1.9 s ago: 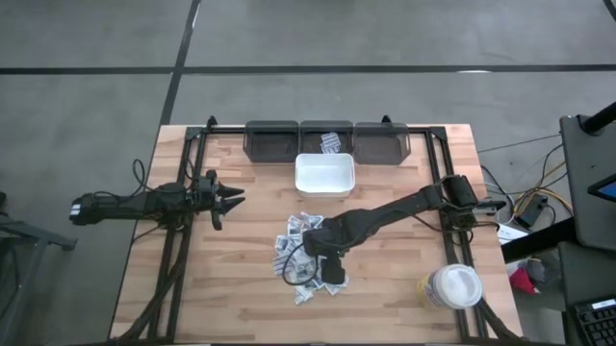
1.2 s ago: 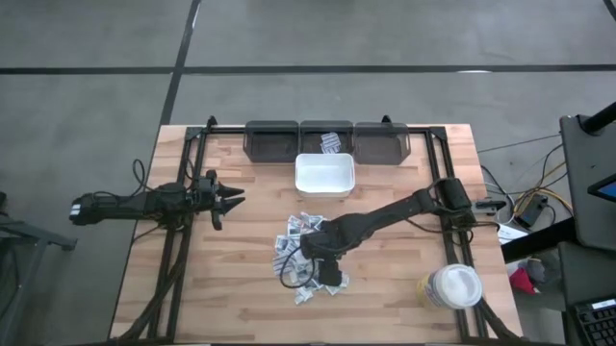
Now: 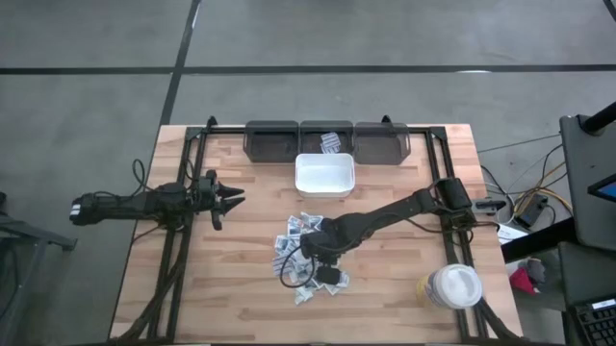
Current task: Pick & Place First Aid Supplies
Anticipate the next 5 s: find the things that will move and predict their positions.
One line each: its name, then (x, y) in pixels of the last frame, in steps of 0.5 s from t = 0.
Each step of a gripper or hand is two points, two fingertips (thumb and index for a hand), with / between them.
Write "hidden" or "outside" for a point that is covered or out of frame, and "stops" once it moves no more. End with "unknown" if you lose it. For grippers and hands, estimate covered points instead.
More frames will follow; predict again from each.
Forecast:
robot's right gripper: (321, 258)/(321, 258) (320, 261)/(320, 257) (321, 265)/(322, 257) (323, 259)/(323, 256) (326, 257)/(326, 257) (325, 254)/(325, 254) (314, 244)/(314, 244) (311, 175)/(311, 175) (320, 141)/(320, 141) (321, 131)/(321, 131) (323, 134)/(323, 134)

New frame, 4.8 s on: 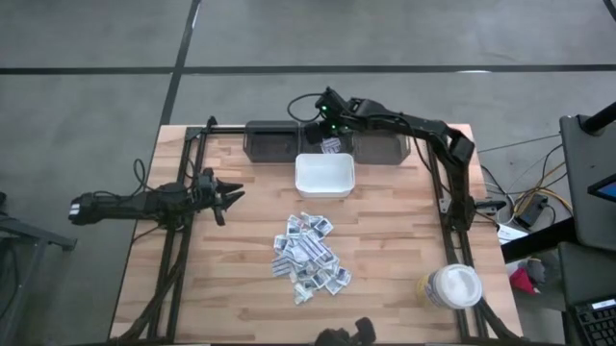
robot's right gripper: (322, 132)/(322, 132) (321, 134)/(322, 134) (320, 138)/(320, 138) (315, 140)/(318, 139) (306, 195)/(306, 191) (307, 227)/(306, 224) (308, 239)/(305, 233) (308, 237)/(304, 228) (308, 238)/(305, 230) (311, 241)/(308, 233) (311, 242)/(308, 236)

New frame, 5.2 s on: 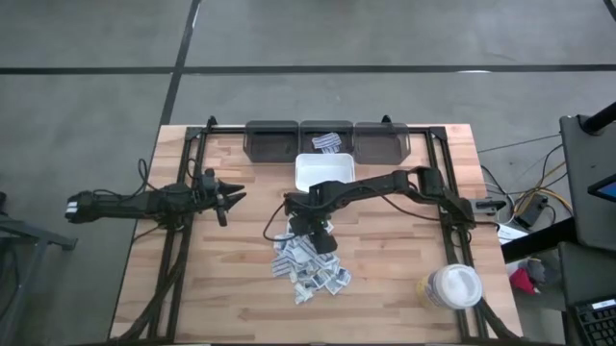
blue-printed bandage strip: (310, 246) (310, 246) hidden hidden hidden hidden hidden hidden (304, 236) (297, 206) (299, 150)
robot's right gripper: (310, 242)/(308, 236) (322, 248)/(319, 240) (324, 253)/(319, 245) (321, 259)/(317, 249) (319, 261)/(315, 252) (320, 262)/(317, 252) (319, 259)/(316, 251) (317, 252)/(316, 250) (321, 245)/(321, 244) (311, 201)/(311, 200) (310, 149)/(310, 149)

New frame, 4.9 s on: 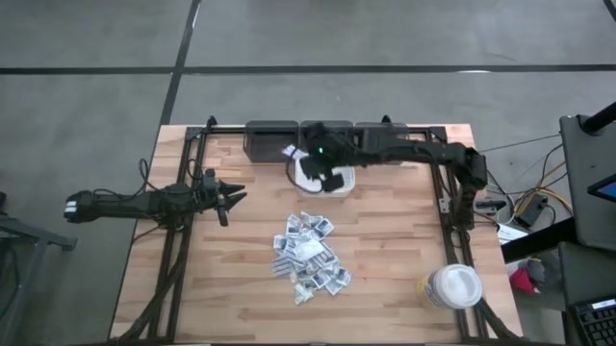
blue-printed bandage strip: (295, 155) (313, 130) (325, 141) (326, 143) hidden hidden (327, 144) stops
human hand: outside (349, 344)/(347, 334) (357, 343)/(354, 327) (357, 341)/(354, 323) (356, 340)/(353, 321) outside outside outside outside outside outside
robot's right gripper: (308, 157)/(308, 157) (321, 134)/(321, 134) (331, 140)/(330, 140) (331, 140)/(331, 140) (332, 141)/(330, 138) (327, 162)/(326, 159) (323, 226)/(322, 224) (326, 245)/(325, 243) (329, 249)/(330, 245) (322, 256)/(326, 249) (320, 256)/(326, 251)

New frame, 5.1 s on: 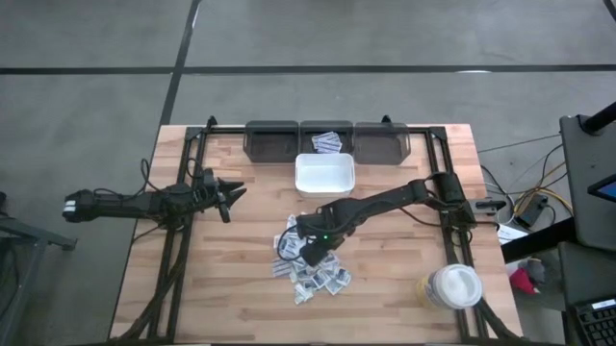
robot's right gripper: (318, 254)/(324, 250) (318, 253)/(325, 249) (314, 253)/(320, 250) (313, 251)/(319, 247) (313, 251)/(319, 248) (306, 252)/(312, 249) (301, 252)/(306, 250) (300, 252)/(305, 249) (301, 249)/(304, 248) (303, 249)/(303, 249) (300, 244)/(300, 244)

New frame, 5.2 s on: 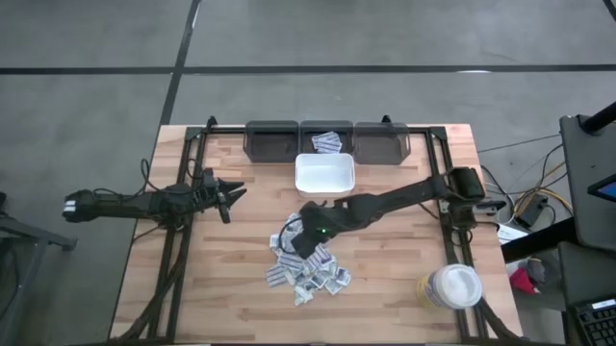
robot's right gripper: (301, 239)/(301, 239) (305, 218)/(305, 218) (324, 159)/(324, 159) (327, 144)/(327, 144) (328, 166)/(328, 165) (328, 195)/(327, 186) (320, 201)/(318, 189) (320, 202)/(319, 190) (321, 200)/(320, 189) (321, 196)/(321, 192) (317, 184)/(317, 184)

